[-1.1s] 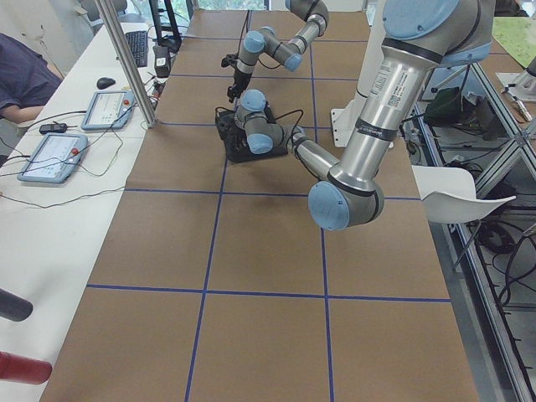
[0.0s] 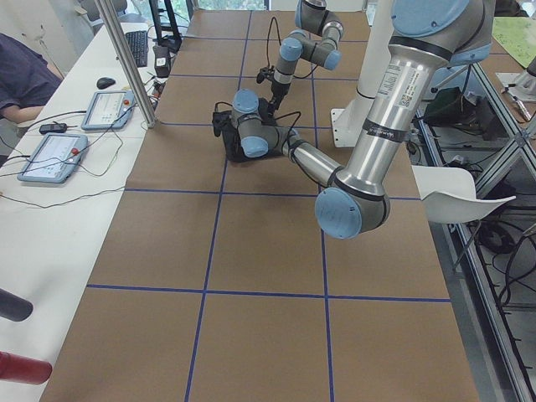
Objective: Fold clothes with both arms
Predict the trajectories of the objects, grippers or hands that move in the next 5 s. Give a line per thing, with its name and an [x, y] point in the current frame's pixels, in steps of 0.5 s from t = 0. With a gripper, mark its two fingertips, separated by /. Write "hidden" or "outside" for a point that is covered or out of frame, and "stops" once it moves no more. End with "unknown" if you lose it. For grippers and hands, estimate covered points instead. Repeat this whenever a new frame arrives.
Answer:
robot's left gripper: [239, 149]/[238, 129] [241, 149]/[240, 129] [242, 148]/[241, 127] [243, 147]/[242, 127] [245, 147]/[243, 126] [245, 147]/[243, 126] [245, 147]/[244, 126] [245, 146]/[244, 125] [246, 143]/[245, 122] [239, 152]/[241, 131] [216, 174]/[226, 156]
robot's right gripper: [270, 116]/[276, 107] [263, 121]/[264, 121] [239, 117]/[239, 117] [213, 109]/[213, 109] [216, 110]/[216, 110] [234, 116]/[235, 113] [250, 124]/[252, 118] [237, 116]/[237, 116] [219, 109]/[219, 109] [215, 96]/[215, 95] [223, 71]/[225, 62]

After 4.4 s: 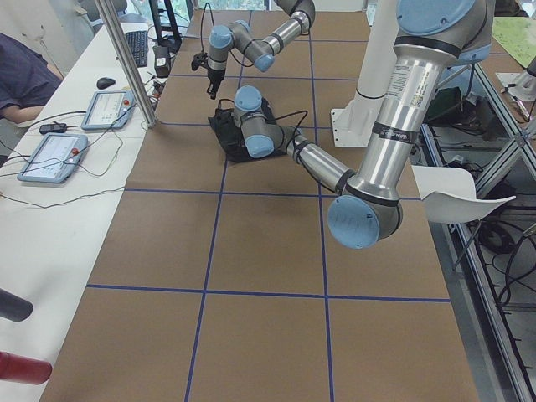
robot's left gripper: [242, 149]/[242, 129] [220, 169]/[228, 151] [210, 215]/[223, 194] [230, 256]/[238, 231] [239, 289]/[251, 262] [236, 297]/[248, 268] [233, 289]/[247, 261] stops
robot's right gripper: [214, 98]/[215, 98] [221, 76]/[224, 68] [236, 46]/[236, 36] [253, 21]/[251, 12] [267, 8]/[266, 1] [271, 4]/outside stops

